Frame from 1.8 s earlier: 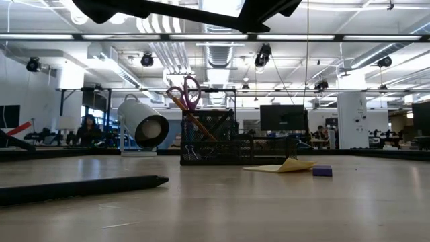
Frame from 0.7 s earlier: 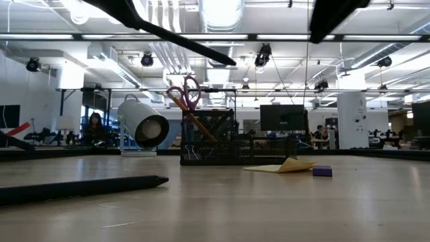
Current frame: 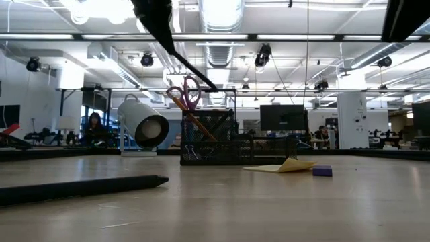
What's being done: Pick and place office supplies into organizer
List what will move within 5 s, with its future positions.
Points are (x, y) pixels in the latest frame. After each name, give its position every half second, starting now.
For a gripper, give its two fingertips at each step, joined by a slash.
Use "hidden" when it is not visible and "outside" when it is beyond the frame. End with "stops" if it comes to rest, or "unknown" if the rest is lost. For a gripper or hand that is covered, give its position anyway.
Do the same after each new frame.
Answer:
black pen: (194, 70) (188, 104) (201, 121) (205, 132) stops
black pen: (73, 189) (73, 189) (73, 189) (73, 189) (73, 189) (73, 189) (73, 189) (73, 188) (71, 188) (76, 187) (103, 183)
robot's left gripper: (173, 54)/(173, 54) (174, 88)/(174, 88) (189, 99)/(188, 100) (192, 96)/(190, 96) (146, 60)/(143, 52) (31, 102)/(28, 84) (15, 174)/(17, 166) outside outside outside (79, 158)/(79, 158)
robot's right gripper: (397, 41)/(389, 42) (350, 70)/(349, 67) (330, 78)/(330, 75) (325, 77)/(326, 74) (310, 80)/(310, 78) (290, 91)/(289, 90) (314, 96)/(311, 93) (330, 101)/(327, 98) stops

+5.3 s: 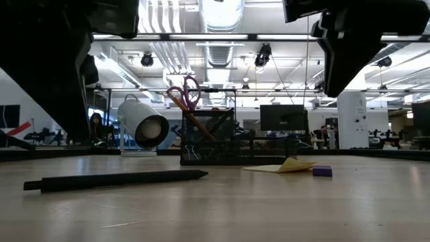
robot's left gripper: (82, 143)/(82, 143) outside outside outside outside outside outside outside outside outside outside
robot's right gripper: (331, 97)/(329, 95) (308, 38)/(307, 40) (325, 57)/(323, 58) (311, 77)/(310, 77) (299, 81)/(298, 81) (299, 81)/(299, 81) (300, 84)/(299, 85) stops

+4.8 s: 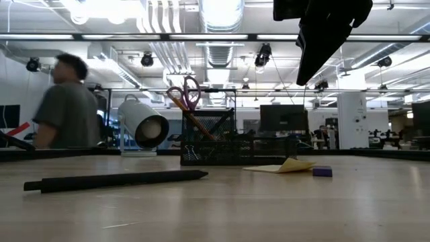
black pen: (114, 180) (114, 180) (114, 180) (114, 176) (114, 172) (112, 172) (107, 172) (104, 173) (100, 175) (142, 107) (165, 74)
robot's left gripper: outside outside (105, 70)/(105, 55) (139, 145)/(138, 139) (129, 183)/(127, 182) (115, 156)/(115, 157) (78, 186)/(74, 188) (52, 208)/(49, 209) (52, 206)/(51, 207) (113, 123)/(113, 123) (146, 68)/(145, 68)
robot's right gripper: (300, 85)/(300, 85) (300, 85)/(300, 85) (301, 85)/(301, 86) (300, 82)/(300, 83) (303, 82)/(302, 82) (303, 83)/(303, 83) (303, 85)/(302, 85) (301, 85)/(300, 85) (301, 86)/(301, 86) (301, 86)/(301, 86) (312, 87)/(312, 87)

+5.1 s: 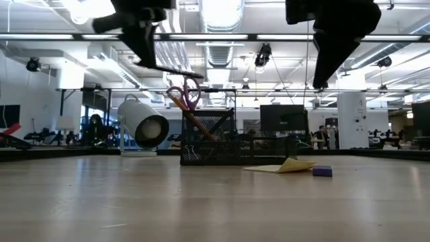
black pen: (169, 70) (179, 93) (192, 115) (201, 128) stops
robot's left gripper: (152, 66)/(152, 66) (170, 85)/(170, 85) (184, 95)/(182, 96) (198, 70)/(193, 72) outside outside outside outside outside outside outside
robot's right gripper: (316, 88)/(316, 88) (323, 86)/(323, 86) (322, 85)/(322, 85) (324, 87)/(324, 87) (302, 80)/(302, 80) (293, 75)/(293, 76) (289, 78)/(289, 79) outside outside outside outside

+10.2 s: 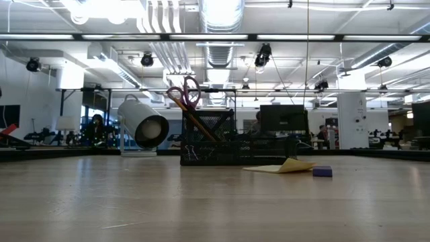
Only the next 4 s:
robot's right gripper: outside outside outside outside outside outside outside (307, 75)/(291, 77) (295, 147)/(282, 138)

